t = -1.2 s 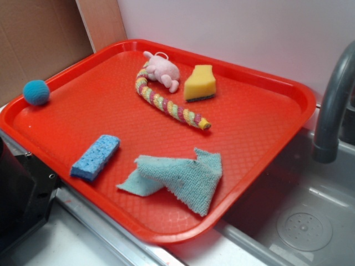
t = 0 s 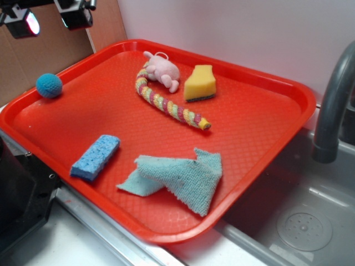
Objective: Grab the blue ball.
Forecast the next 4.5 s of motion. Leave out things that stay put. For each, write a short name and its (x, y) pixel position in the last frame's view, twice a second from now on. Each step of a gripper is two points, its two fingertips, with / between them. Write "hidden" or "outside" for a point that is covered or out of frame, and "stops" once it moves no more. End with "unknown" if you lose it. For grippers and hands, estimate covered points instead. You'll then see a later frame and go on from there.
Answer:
blue ball: (49, 86) (51, 85) (53, 84) (53, 83) (53, 83) (49, 84) (49, 79) (49, 72) (49, 68) hidden
robot's right gripper: (40, 34)/(82, 27) (40, 34)/(82, 27) (43, 42)/(85, 34) (51, 80)/(89, 68) (43, 86)/(80, 75) (43, 87)/(79, 78) (43, 90)/(69, 85) (46, 91)/(67, 88) (70, 39)/(90, 37) outside

